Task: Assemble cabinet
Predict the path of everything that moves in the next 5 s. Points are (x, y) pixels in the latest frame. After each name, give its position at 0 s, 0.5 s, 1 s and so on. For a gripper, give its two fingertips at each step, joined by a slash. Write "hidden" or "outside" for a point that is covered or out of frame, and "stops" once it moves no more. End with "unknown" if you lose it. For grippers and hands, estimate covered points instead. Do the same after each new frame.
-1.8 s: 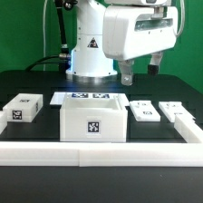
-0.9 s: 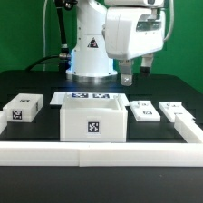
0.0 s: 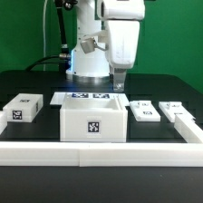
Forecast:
white cabinet body: (94, 116) (94, 116) (94, 116) (94, 116) (94, 116) (94, 116) (95, 116) (98, 118) (113, 123) (134, 128) (151, 128)
gripper: (118, 90)/(114, 83) (119, 92)/(110, 85) (112, 96)/(105, 88) (108, 104)/(103, 95) (107, 111)/(103, 101) (105, 108)/(104, 105) (105, 107)/(105, 106) (108, 109)/(108, 109) (129, 116)/(129, 116) (138, 117)/(138, 116) (161, 119)/(161, 118)

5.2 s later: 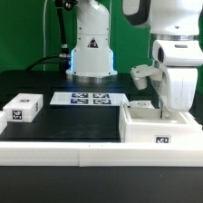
gripper: (166, 119)/(166, 118) (167, 121)/(164, 116) (169, 125)/(161, 113) (169, 116)/(161, 104) (170, 96)/(164, 87) (171, 97)/(165, 88) (177, 99)/(170, 90) (181, 107)/(173, 98) (178, 114)/(170, 103) (174, 109)/(173, 107) (174, 109)/(173, 108)

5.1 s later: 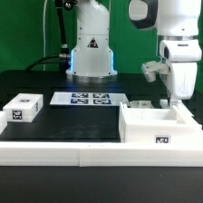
white cabinet door: (176, 109) (169, 104) (161, 100) (157, 97) (158, 98) (160, 99) (163, 103) (165, 107) (168, 111) (171, 116) (172, 117)
gripper: (174, 108)/(173, 107) (161, 92)/(160, 91) (151, 92)/(150, 91) (155, 93)/(155, 92) (155, 94)/(155, 93) (156, 95)/(155, 94) (158, 98)/(157, 98) (161, 103)/(160, 102) (162, 106)/(162, 105) (167, 112)/(166, 111) (168, 115)/(164, 108)

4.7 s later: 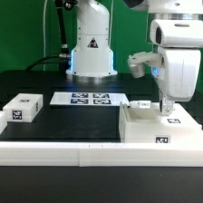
gripper: (166, 113)/(165, 110) (169, 117)/(163, 107) (169, 114)/(161, 102) (156, 84)/(151, 76) (154, 84)/(151, 76) (146, 89)/(144, 82) (148, 95)/(145, 87) (145, 104)/(144, 96) (143, 111)/(142, 101) (143, 110)/(142, 104) (143, 108)/(143, 107)

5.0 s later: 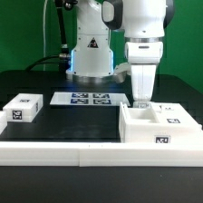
white cabinet door: (144, 111) (143, 99) (134, 87) (135, 90) (135, 94) (135, 98) (134, 98) (133, 98) stops
gripper: (143, 108)/(143, 107) (142, 98)/(142, 97) (133, 83)/(133, 83) (133, 89)/(133, 88) (134, 90)/(134, 89) (134, 94)/(134, 93) (135, 94)/(135, 93) (132, 94)/(132, 93) stops

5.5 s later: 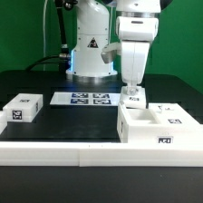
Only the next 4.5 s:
white cabinet door: (133, 98) (134, 99) (135, 99) (135, 100) (136, 102) (137, 103) (140, 108) (144, 113) (145, 115) (145, 116)
gripper: (131, 93)/(131, 92) (132, 94)/(132, 93) (133, 94)/(133, 93) (132, 95)/(132, 94) (133, 97)/(132, 96) (134, 99)/(134, 98) (136, 104)/(135, 103) (140, 110)/(139, 109) (141, 111)/(140, 110) (142, 114)/(138, 108)

